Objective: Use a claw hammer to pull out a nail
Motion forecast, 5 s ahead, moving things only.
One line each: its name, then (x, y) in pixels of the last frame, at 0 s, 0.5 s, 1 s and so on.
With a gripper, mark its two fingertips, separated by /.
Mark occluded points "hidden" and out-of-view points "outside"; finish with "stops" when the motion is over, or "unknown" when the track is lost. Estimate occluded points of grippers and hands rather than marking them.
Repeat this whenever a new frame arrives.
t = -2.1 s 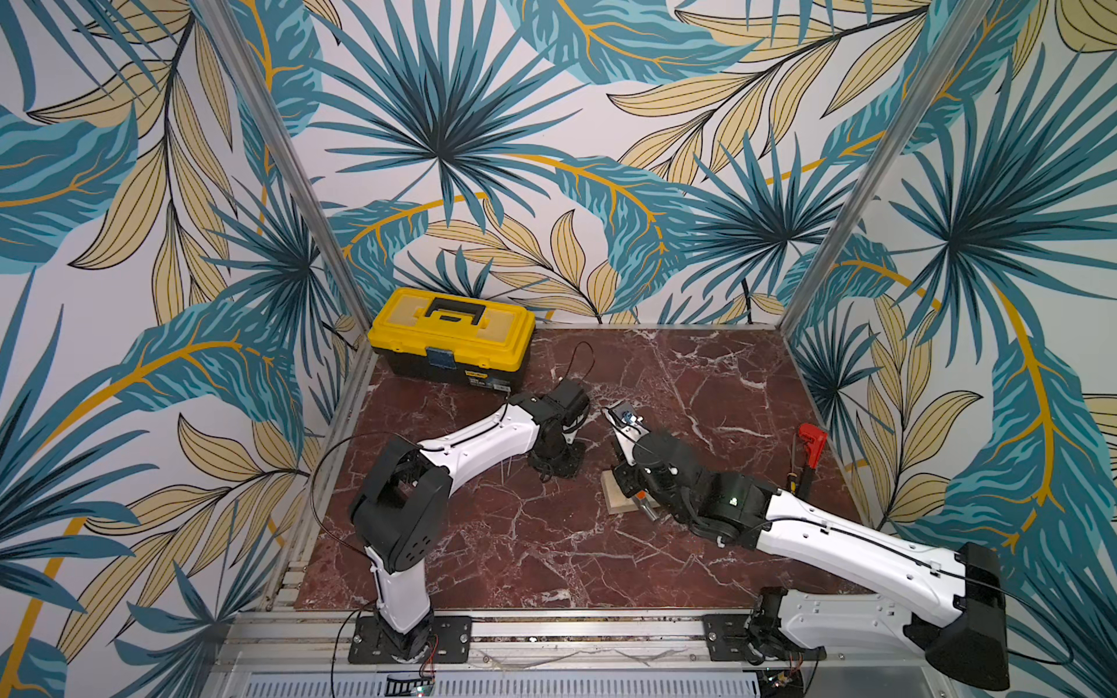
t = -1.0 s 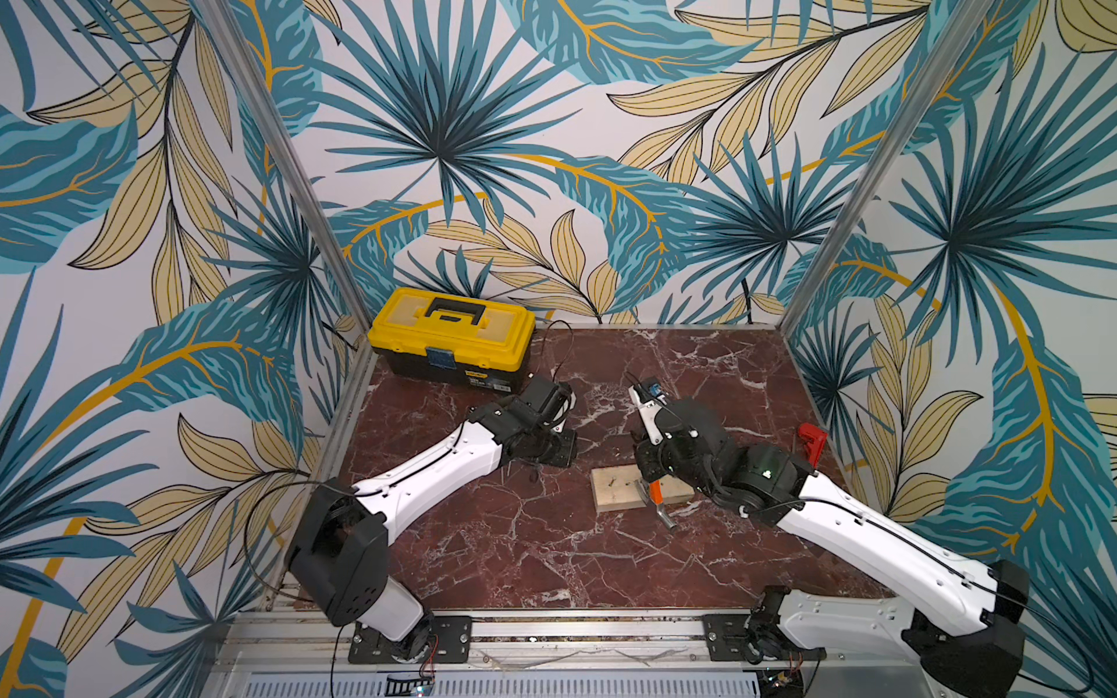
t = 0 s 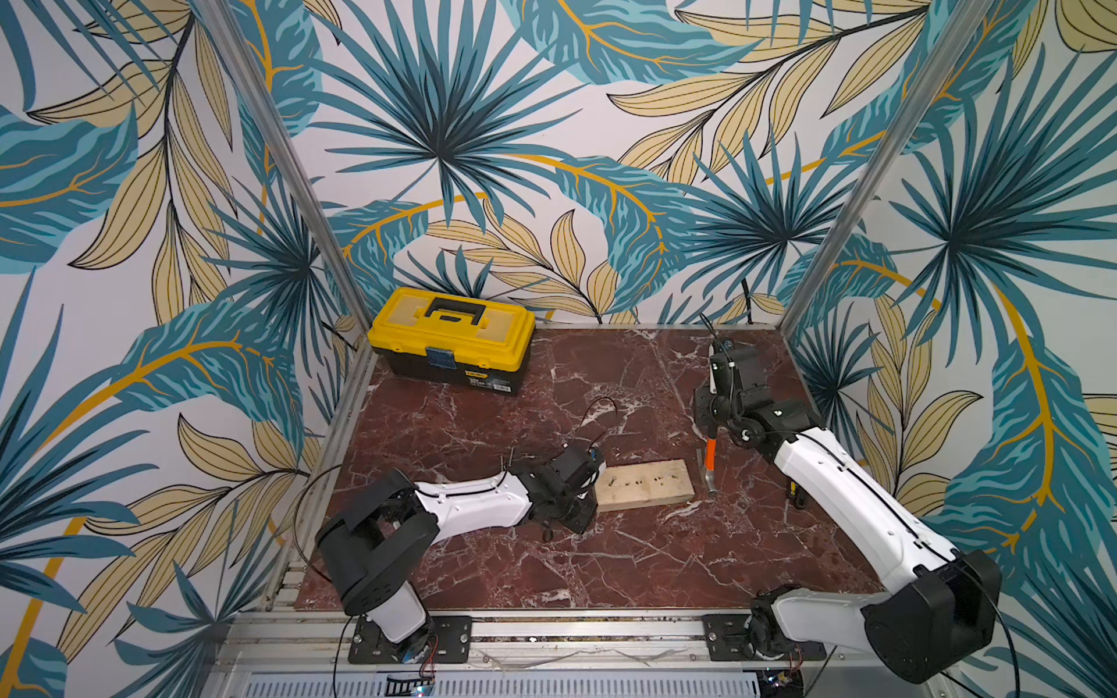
claw hammer with orange and black handle: (710, 447) (704, 461) (697, 475) (686, 496) (687, 483) (685, 466) (663, 466) (622, 494) (641, 473) (656, 438) (643, 435)
wooden block with nails: (644, 485) (642, 482) (641, 479) (633, 478) (627, 472) (627, 471) (619, 474) (592, 485) stops
left gripper: (585, 523)/(593, 506) (585, 502)/(595, 483) (586, 481)/(597, 460) (588, 457)/(603, 439) (563, 458)/(577, 443) (542, 481)/(556, 469) (533, 499)/(549, 487) (530, 499)/(545, 485) (536, 524)/(550, 509) (541, 537)/(555, 521) (545, 521)/(559, 504)
right gripper: (703, 431)/(717, 431) (696, 444)/(710, 443) (689, 457)/(703, 456) (678, 479)/(692, 478) (680, 466)/(693, 465) (676, 449)/(690, 447) (652, 449)/(666, 445) (612, 476)/(626, 473) (633, 455)/(647, 453) (646, 421)/(660, 418) (632, 419)/(646, 414)

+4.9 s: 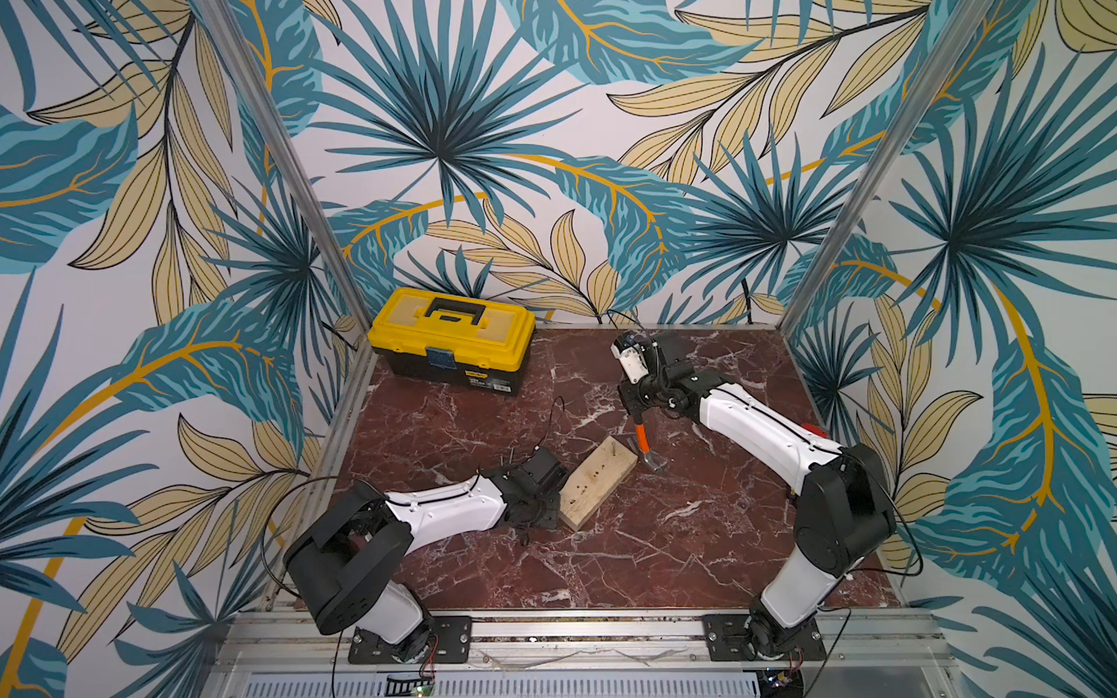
claw hammer with orange and black handle: (639, 429) (658, 459) (667, 459) (661, 405) (634, 355) (617, 336) (609, 341) (610, 345) (613, 352) (613, 350) (621, 363)
left gripper: (546, 527)/(560, 510) (541, 496)/(555, 482) (538, 471)/(552, 459) (555, 415)/(558, 405) (577, 395)/(575, 386) (578, 388)/(574, 379) (575, 384)/(570, 377) (572, 384)/(567, 375) (571, 384)/(566, 375) (569, 384)/(564, 375) (578, 393)/(574, 382)
right gripper: (628, 414)/(642, 408) (648, 441)/(661, 438) (658, 441)/(672, 440) (661, 384)/(674, 391) (647, 327)/(658, 341) (641, 305)/(652, 322) (635, 311)/(646, 327) (637, 315)/(647, 330) (646, 327)/(654, 342) (643, 330)/(650, 344) (651, 340)/(658, 354)

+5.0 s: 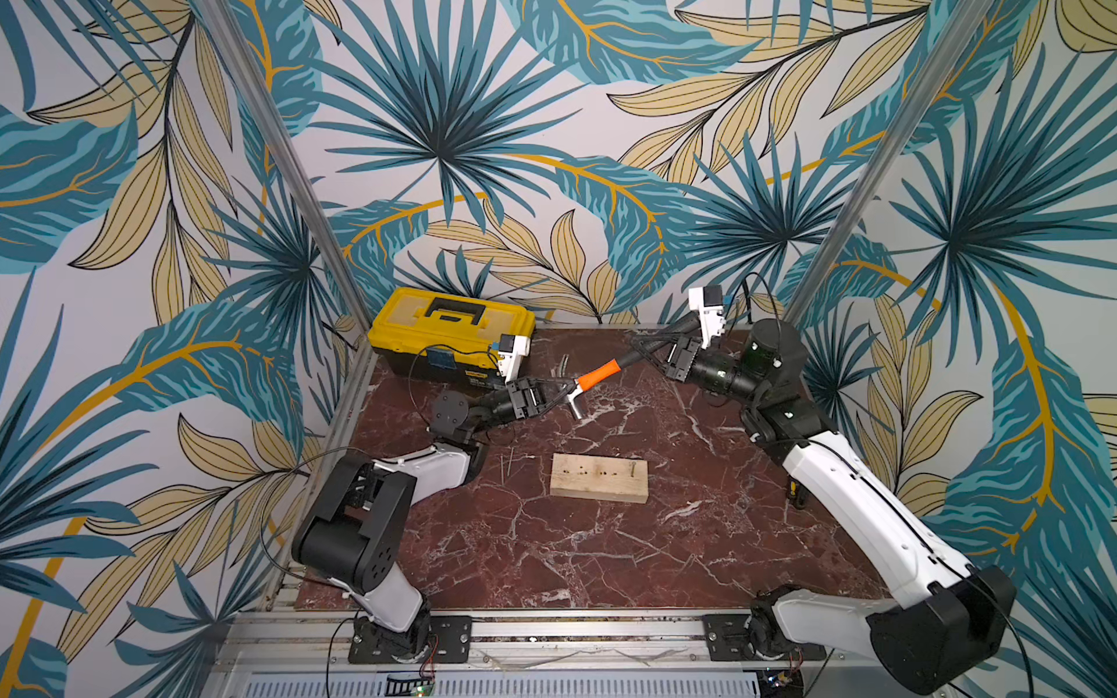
claw hammer with orange and black handle: (621, 363) (672, 410) (689, 459) (676, 469) (663, 472) (657, 470) stops
left gripper: (578, 393)/(574, 382) (572, 415)/(572, 407) (593, 454)/(604, 440) (592, 481)/(607, 469) (592, 489)/(607, 475) (592, 489)/(607, 475) (592, 489)/(607, 475) (592, 489)/(607, 475) (592, 485)/(609, 470) stops
right gripper: (651, 340)/(658, 354) (686, 391)/(695, 405) (695, 441)/(705, 452) (679, 450)/(689, 459) (662, 453)/(674, 458) (654, 451)/(668, 456) (650, 449)/(662, 454) (655, 458)/(666, 466) stops

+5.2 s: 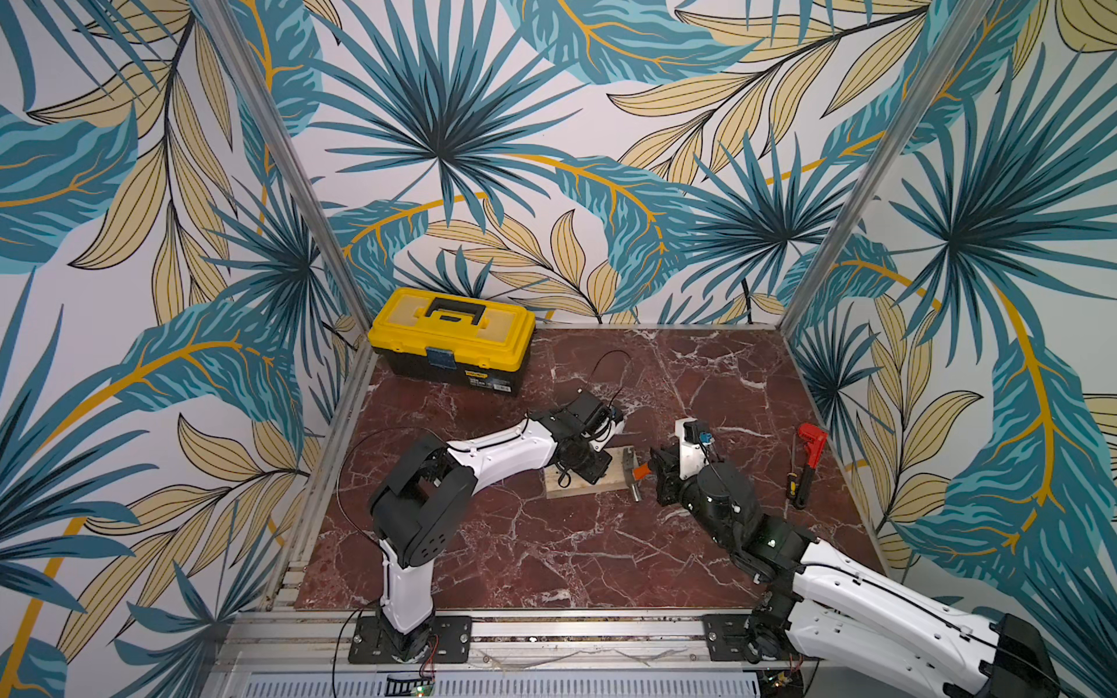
claw hammer with orange and black handle: (654, 468) (657, 468) (658, 468) (658, 468) (660, 470) (665, 476) (671, 484) (677, 486) (675, 482) (667, 475) (664, 474)
right gripper: (658, 459)/(665, 473) (660, 459)/(665, 473) (661, 459)/(667, 473) (661, 459)/(667, 473) (663, 464)/(665, 478) (668, 471)/(668, 485) (675, 478)/(675, 492) (679, 477)/(684, 491) (677, 471)/(684, 485) (669, 463)/(677, 475) (667, 458)/(676, 469)

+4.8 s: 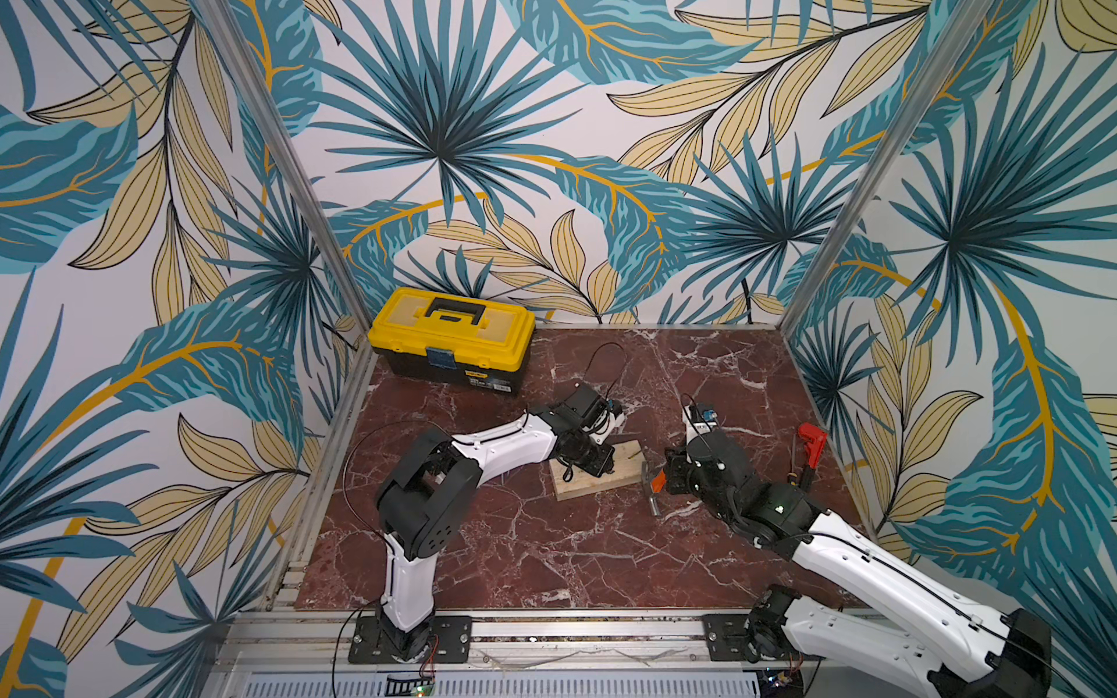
claw hammer with orange and black handle: (667, 476) (660, 469) (657, 461) (656, 446) (662, 436) (667, 445) (667, 429) (679, 398) (680, 399) (681, 413) (684, 427)
left gripper: (599, 476)/(613, 462) (599, 476)/(613, 462) (599, 476)/(613, 462) (599, 476)/(613, 462) (595, 473)/(609, 460) (583, 464)/(597, 452) (568, 472)/(582, 460) (558, 482)/(572, 470) stops
right gripper: (670, 461)/(679, 473) (663, 454)/(672, 464) (659, 443)/(669, 454) (659, 428)/(669, 438) (665, 420)/(675, 431) (669, 429)/(680, 440) (672, 413)/(682, 424) (685, 387)/(691, 399) (687, 392)/(691, 404) (690, 408)/(690, 420) (698, 427)/(694, 438)

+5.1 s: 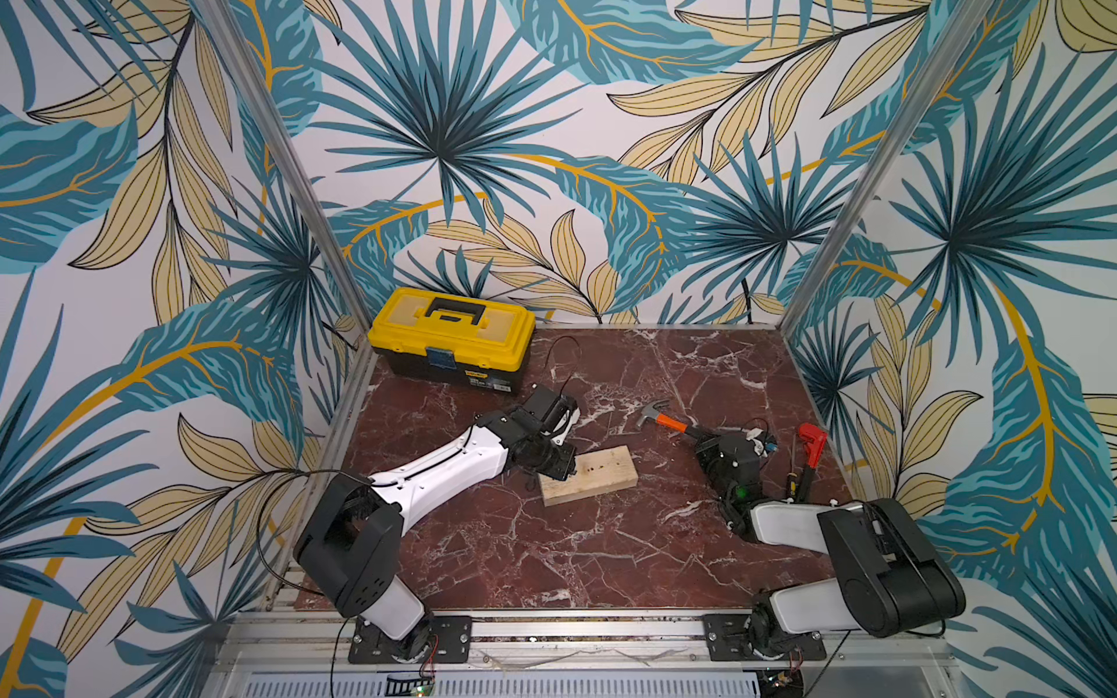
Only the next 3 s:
left gripper: (560, 480)/(574, 468) (559, 476)/(573, 464) (522, 458)/(539, 448) (444, 440)/(478, 436) (405, 433)/(453, 431) (399, 429)/(455, 426) (393, 424)/(457, 421)
right gripper: (700, 431)/(695, 441) (712, 422)/(701, 443) (689, 413)/(686, 437) (685, 413)/(709, 424) (696, 419)/(740, 422) (699, 426)/(752, 428) (702, 433)/(764, 435)

